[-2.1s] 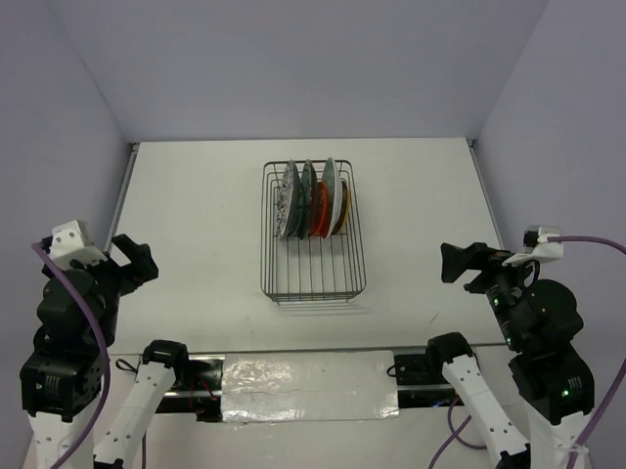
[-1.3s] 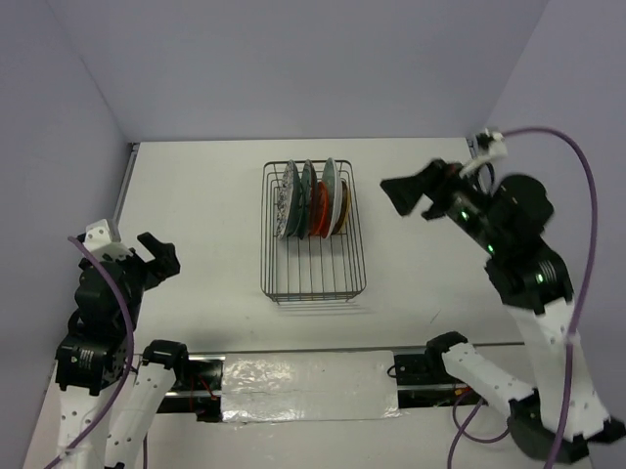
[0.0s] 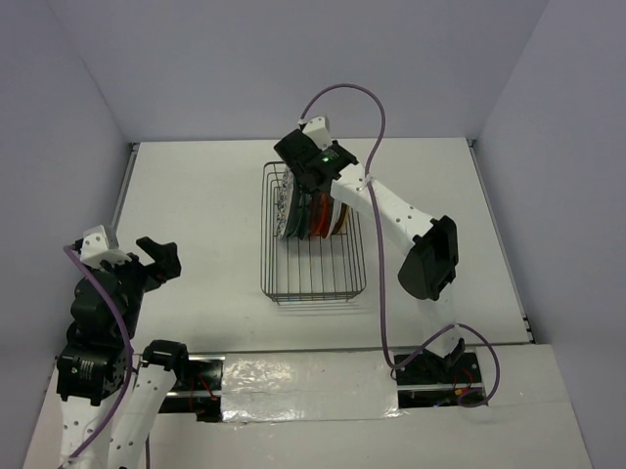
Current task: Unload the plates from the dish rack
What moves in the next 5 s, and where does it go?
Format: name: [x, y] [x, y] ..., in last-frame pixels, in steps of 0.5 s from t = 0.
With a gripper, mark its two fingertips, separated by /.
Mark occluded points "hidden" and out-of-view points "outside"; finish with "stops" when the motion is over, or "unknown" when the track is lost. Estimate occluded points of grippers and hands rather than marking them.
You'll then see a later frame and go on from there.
red plate with teal flower: [332, 197] [332, 197] [332, 197] [332, 197] [334, 194] [341, 179] [356, 169] [374, 213] [315, 257] [297, 248] [279, 238]
robot's left gripper: [137, 255]/[173, 242] [137, 255]/[173, 243] [137, 255]/[173, 243] [137, 255]/[173, 243] [137, 255]/[173, 243] [138, 255]/[174, 243] [140, 254]/[176, 243] [204, 213]/[228, 227] [236, 227]/[249, 244] [241, 237]/[253, 249] [247, 240]/[247, 240]
robot's right gripper: [334, 179]/[346, 175] [340, 181]/[342, 180] [338, 179]/[340, 178] [337, 177]/[339, 177] [338, 173]/[339, 173] [349, 154]/[351, 154] [372, 133]/[374, 132] [404, 182]/[406, 182] [332, 210]/[333, 209] [318, 204]/[319, 203] [306, 198]/[313, 192]

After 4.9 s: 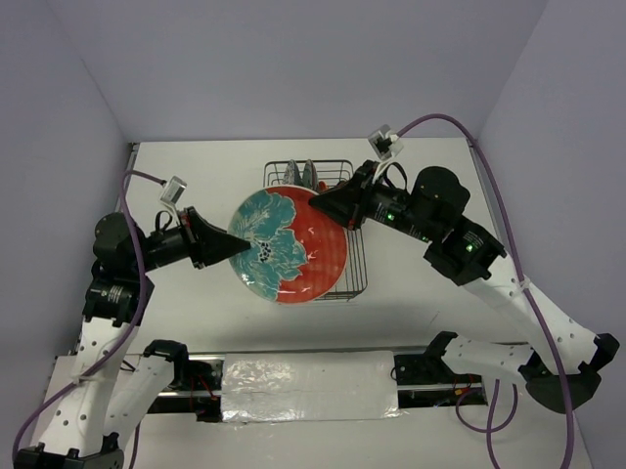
red plate with teal flower: [288, 244] [254, 220] [195, 184] [196, 197] [203, 206] stops
robot's left gripper: [249, 242]/[249, 242] [220, 230]/[220, 230] [172, 200]/[172, 200] [177, 208]/[177, 208] [177, 231]/[183, 220] [163, 252]/[178, 224] [139, 233]/[170, 212] [133, 254]/[168, 237] [139, 254]/[174, 238] stops
robot's right gripper: [310, 198]/[311, 197] [346, 178]/[376, 174] [387, 204]/[417, 199] [380, 234]/[409, 221] [362, 243]/[391, 228] [338, 214]/[374, 208] [311, 179]/[344, 176] [308, 179]/[327, 175] [308, 183]/[320, 180] [314, 187]/[320, 185] [317, 184]/[318, 184]

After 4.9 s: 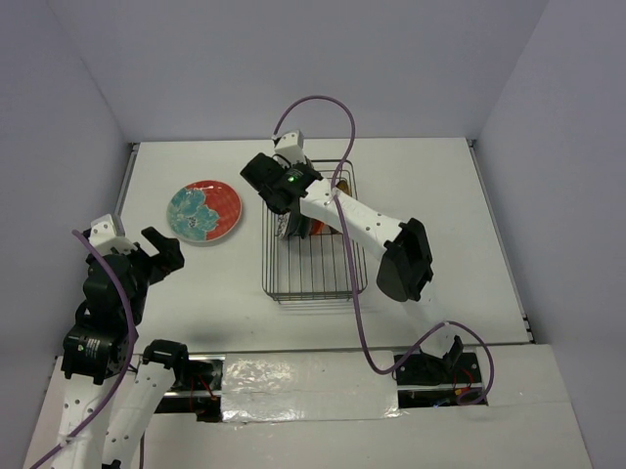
large dark teal plate: [309, 198] [308, 197] [310, 193] [340, 158] [365, 168] [345, 171] hidden [398, 124] [403, 79] [301, 207] [291, 214]
robot's left gripper: [140, 253]/[175, 238] [141, 253]/[175, 239] [141, 253]/[176, 238] [147, 250]/[182, 237] [225, 207]/[244, 219] [228, 203]/[244, 208] [234, 194]/[239, 201] [208, 194]/[222, 194] [229, 199]/[242, 206] [240, 205]/[253, 221] [247, 220]/[256, 228]
robot's right gripper: [317, 184]/[318, 184] [316, 182]/[317, 182] [318, 177]/[320, 176] [351, 139]/[353, 139] [398, 154]/[400, 154] [349, 137]/[351, 137] [339, 128]/[342, 128] [387, 107]/[389, 106] [437, 57]/[439, 57] [324, 168]/[325, 167] [315, 171]/[316, 171]

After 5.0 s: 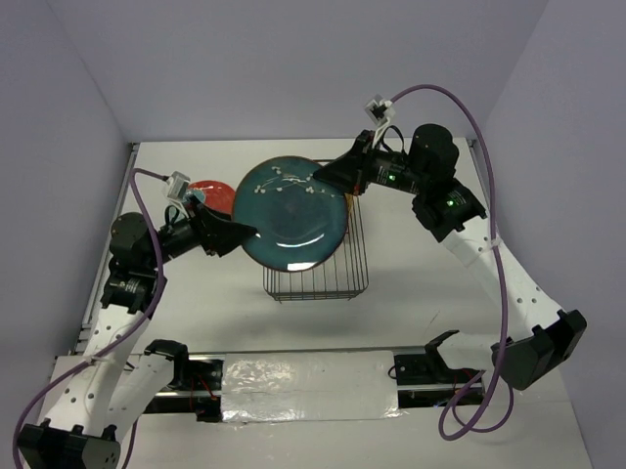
large dark teal plate: [291, 214] [260, 204] [194, 187] [190, 197] [199, 196] [202, 209] [206, 208] [201, 217] stops
robot's left gripper: [248, 220]/[256, 228] [241, 223]/[241, 223] [172, 211]/[172, 211] [175, 217]/[175, 217] [184, 214]/[184, 214] [187, 232]/[191, 215] [188, 234]/[197, 208] [176, 249]/[188, 222] [151, 251]/[169, 223] [132, 242]/[163, 223] [141, 246]/[173, 230]
robot's right gripper: [315, 171]/[316, 171] [307, 175]/[322, 162] [346, 177]/[373, 167] [365, 210]/[394, 197] [356, 225]/[383, 210] [355, 225]/[382, 211] [341, 230]/[368, 217] [314, 214]/[348, 204] [301, 190]/[338, 185] [290, 179]/[318, 175] [294, 180]/[306, 178]

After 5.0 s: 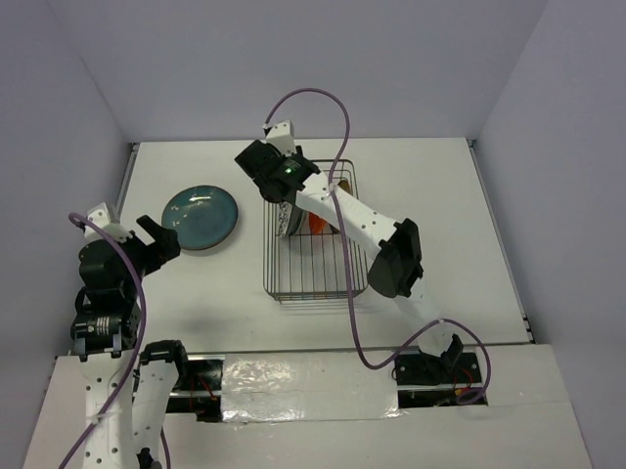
white plate with floral rim: [291, 198] [290, 198] [290, 197] [296, 193] [300, 194] [304, 192] [307, 183] [312, 166] [290, 221] [258, 231] [222, 212]
wire dish rack: [315, 231] [315, 231] [315, 231] [318, 227] [327, 227] stops
robot's left gripper: [141, 246]/[173, 230] [141, 246]/[174, 231] [143, 246]/[175, 231] [143, 246]/[175, 231] [143, 246]/[176, 231] [145, 246]/[177, 231] [144, 246]/[177, 231] [184, 232]/[211, 228] [221, 224]/[235, 233] [234, 235]/[235, 236] [207, 222]/[207, 222]
robot's right gripper: [294, 180]/[306, 177] [300, 181]/[302, 180] [302, 180]/[304, 180] [310, 174]/[312, 174] [308, 172]/[310, 172] [316, 170]/[317, 169] [320, 161]/[321, 160] [335, 134]/[338, 133] [318, 186]/[320, 185] [291, 199]/[292, 198] [337, 185]/[368, 182]

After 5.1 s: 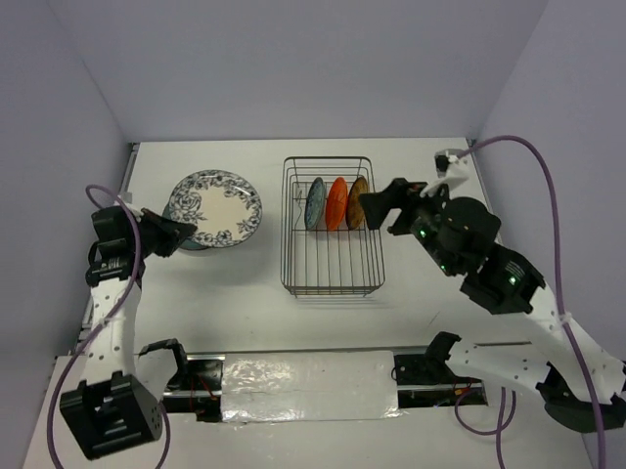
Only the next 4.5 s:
white plate with floral rim: [214, 208] [194, 218] [193, 213] [198, 215] stops
robot's left gripper: [193, 227]/[193, 227] [178, 236]/[178, 235] [175, 243]/[183, 217] [181, 244]/[195, 218] [179, 241]/[197, 216] [183, 245]/[202, 222] [183, 246]/[204, 224] [170, 249]/[194, 227] [136, 242]/[166, 220] [138, 249]/[172, 233]
robot's right gripper: [360, 194]/[391, 193] [359, 222]/[390, 217] [356, 227]/[387, 221] [354, 231]/[384, 225] [354, 233]/[383, 226] [354, 234]/[383, 227] [351, 235]/[381, 228] [345, 242]/[375, 233] [357, 226]/[386, 223] [366, 191]/[381, 189]

